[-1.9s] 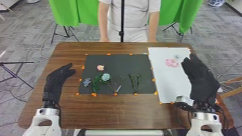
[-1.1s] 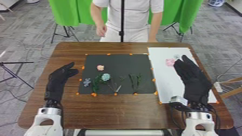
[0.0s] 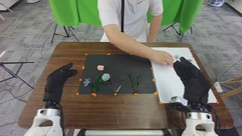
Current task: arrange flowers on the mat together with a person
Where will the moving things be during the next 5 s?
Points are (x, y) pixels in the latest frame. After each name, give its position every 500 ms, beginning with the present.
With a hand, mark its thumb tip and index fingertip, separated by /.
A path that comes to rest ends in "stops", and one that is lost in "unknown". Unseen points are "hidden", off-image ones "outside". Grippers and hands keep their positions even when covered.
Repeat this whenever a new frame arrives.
pink lily flower: (171, 63) (133, 72) (118, 76) stops
right robot hand: (174, 66)/(176, 61) (173, 66)/(176, 61) (173, 65)/(176, 61) (172, 65)/(175, 61) (173, 64)/(176, 59) (179, 57)/(183, 49) (184, 53)/(188, 43) (185, 57)/(189, 48) (186, 61)/(190, 54) (187, 64)/(189, 58) (186, 63)/(187, 59)
human hand on the left: (169, 64)/(172, 64) (131, 70)/(134, 70) (113, 63)/(114, 65) (109, 49)/(107, 52) (106, 37)/(102, 42) (108, 40)/(105, 43) (110, 42)/(107, 45) stops

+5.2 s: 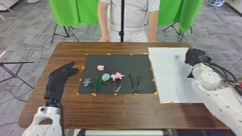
right robot hand: (186, 62)/(187, 59) (158, 51)/(157, 47) (135, 66)/(133, 62) (134, 73)/(132, 70) (133, 74)/(131, 71) (133, 74)/(131, 69) (140, 47)/(140, 40) (168, 45)/(166, 33) (169, 66)/(173, 60) (169, 66)/(172, 61) (168, 67)/(171, 61)
human hand on the left: (110, 42)/(107, 45) (110, 42)/(107, 45) (110, 42)/(107, 45) (110, 42)/(107, 45) (110, 42)/(107, 45) (110, 42)/(107, 45) (110, 42)/(107, 45) (110, 42)/(107, 45) (110, 41)/(106, 44) (119, 44)/(117, 46) (144, 50)/(144, 51)

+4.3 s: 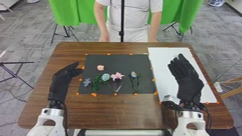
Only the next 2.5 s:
small pale blue flower: (177, 57) (177, 57) (176, 57) (160, 68) (144, 80) (143, 80)
human hand on the left: (110, 41)/(106, 44) (134, 48)/(133, 49) (158, 54)/(160, 53) (158, 68)/(161, 68) (129, 57)/(131, 60) (111, 41)/(110, 45)
human hand on the right: (149, 42)/(152, 45) (147, 43)/(150, 46) (146, 43)/(149, 46) (145, 44)/(148, 46) (144, 43)/(147, 46) (144, 43)/(147, 46)

